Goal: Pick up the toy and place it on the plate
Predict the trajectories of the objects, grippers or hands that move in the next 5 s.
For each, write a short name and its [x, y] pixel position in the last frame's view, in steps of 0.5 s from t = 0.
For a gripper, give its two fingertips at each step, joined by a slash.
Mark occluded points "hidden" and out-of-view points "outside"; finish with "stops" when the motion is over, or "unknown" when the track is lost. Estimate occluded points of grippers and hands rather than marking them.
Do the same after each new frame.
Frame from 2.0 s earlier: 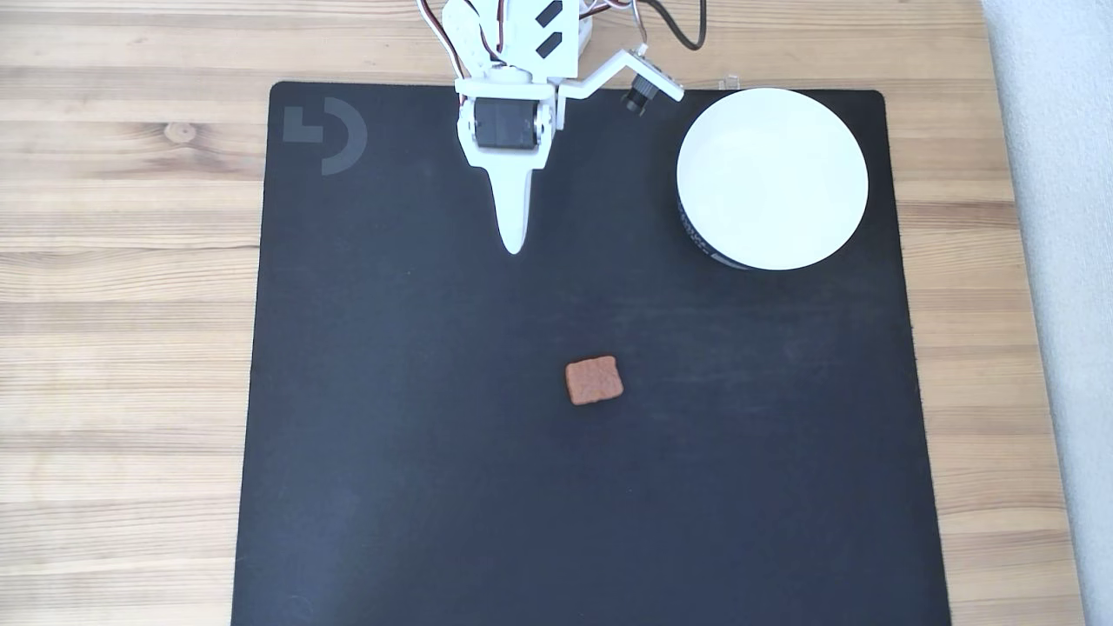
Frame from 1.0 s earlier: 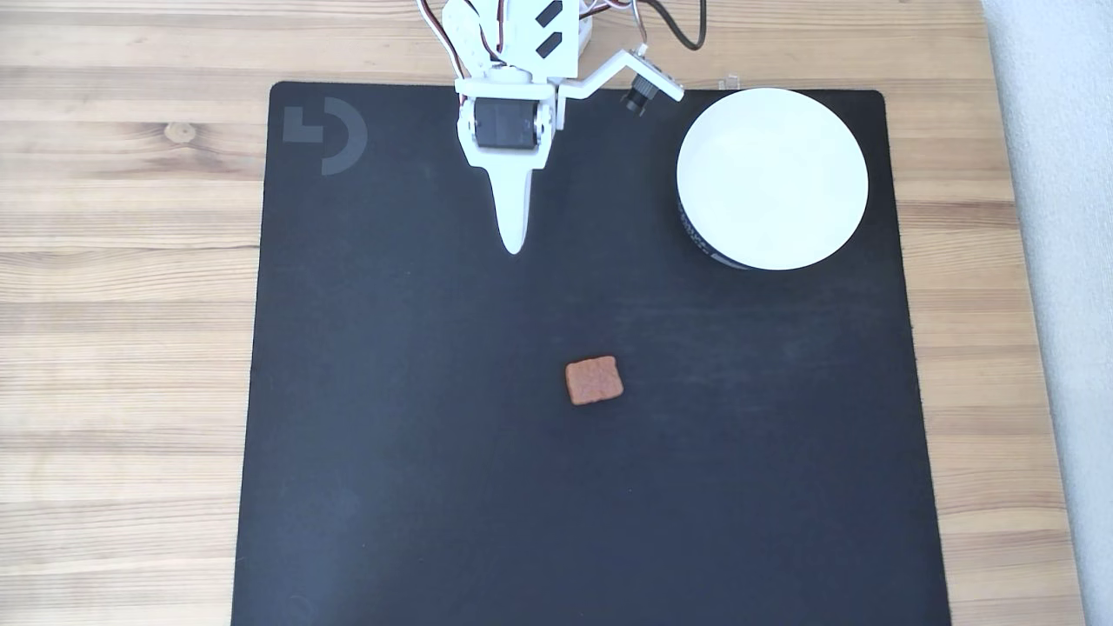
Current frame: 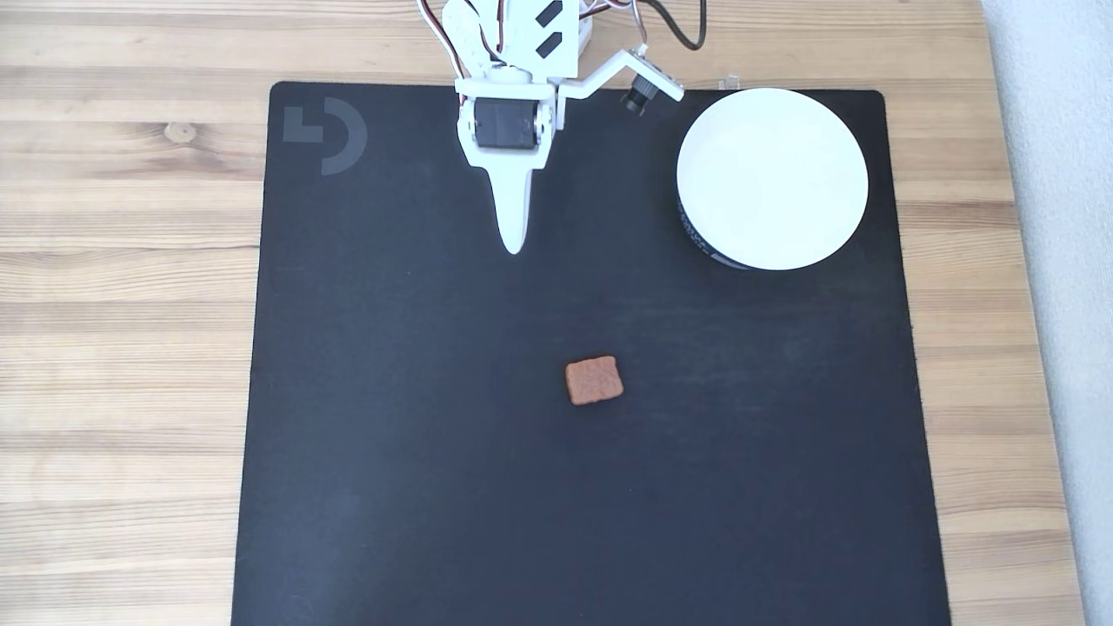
gripper: [515, 252]/[515, 252] [515, 252]/[515, 252] [515, 252]/[515, 252] [515, 252]/[515, 252] [515, 252]/[515, 252] [515, 250]/[515, 250] [540, 243]/[540, 243] [601, 313]/[601, 313] [619, 388]/[619, 388] [603, 381]/[603, 381] [602, 380]/[602, 381]

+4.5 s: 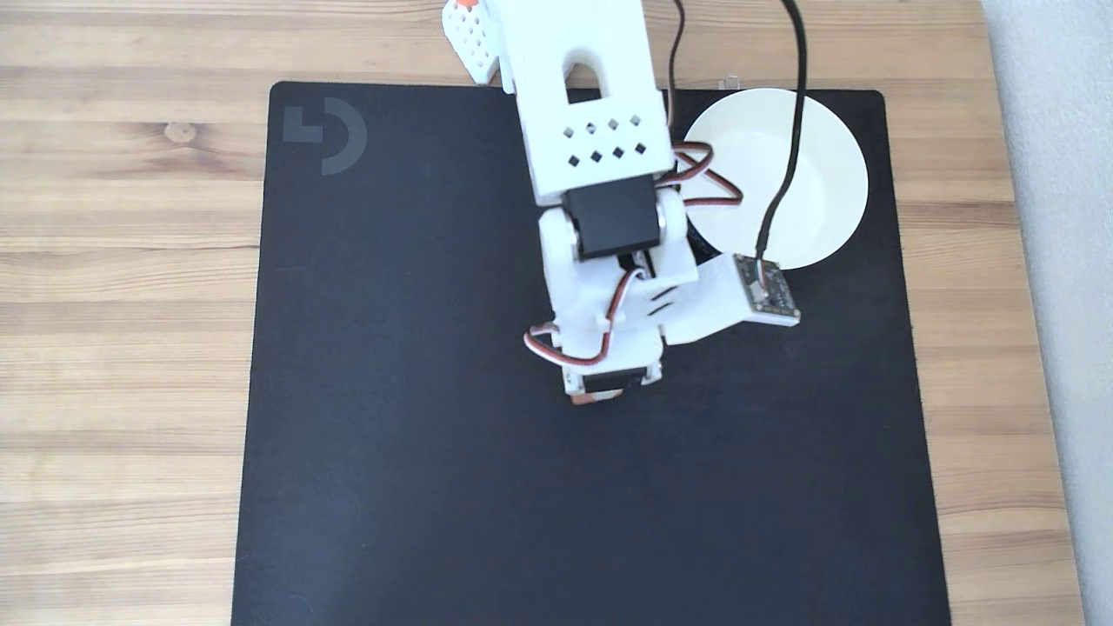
brown toy bread slice: [593, 381] hidden hidden [593, 381] [593, 381] [593, 381] hidden hidden hidden [766, 318] [761, 287]
gripper: [603, 381]/[603, 381] [602, 380]/[602, 381] [598, 366]/[602, 423] [590, 345]/[593, 412] [580, 331]/[581, 398] [582, 345]/[584, 409] [582, 353]/[584, 416] [595, 361]/[595, 377] [695, 372]/[700, 390] [820, 285]/[827, 301] [818, 189]/[823, 202]

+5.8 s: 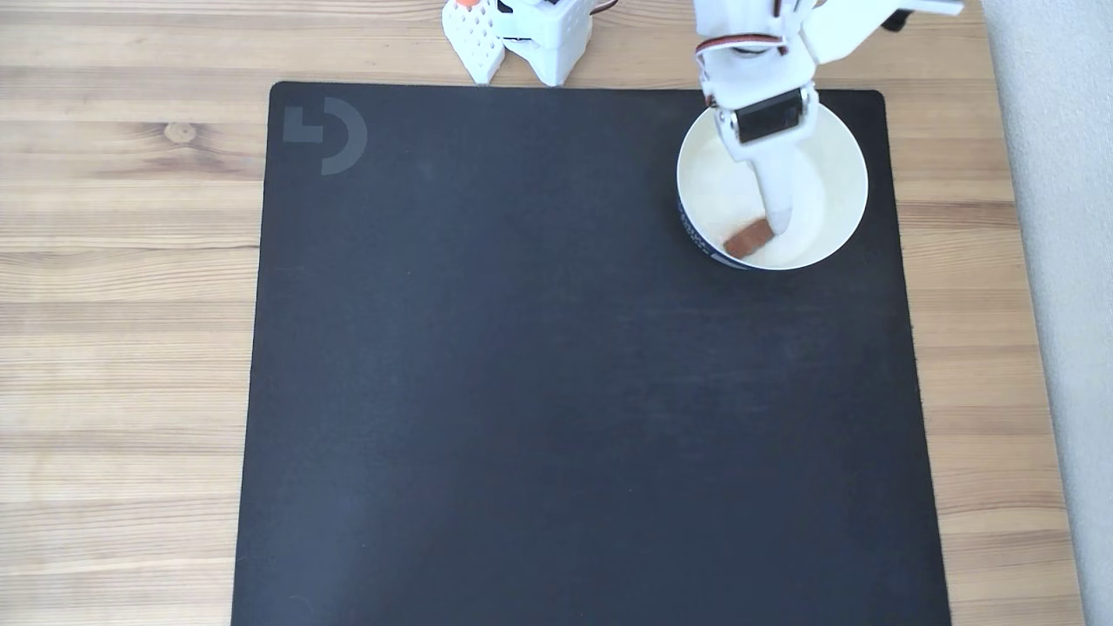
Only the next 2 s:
brown toy bread slice: [751, 237] [766, 231] [777, 226] stops
gripper: [768, 170]/[776, 211] [772, 209]/[772, 211] [584, 266]/[583, 267] [515, 274]/[515, 274] [515, 252]/[515, 252]

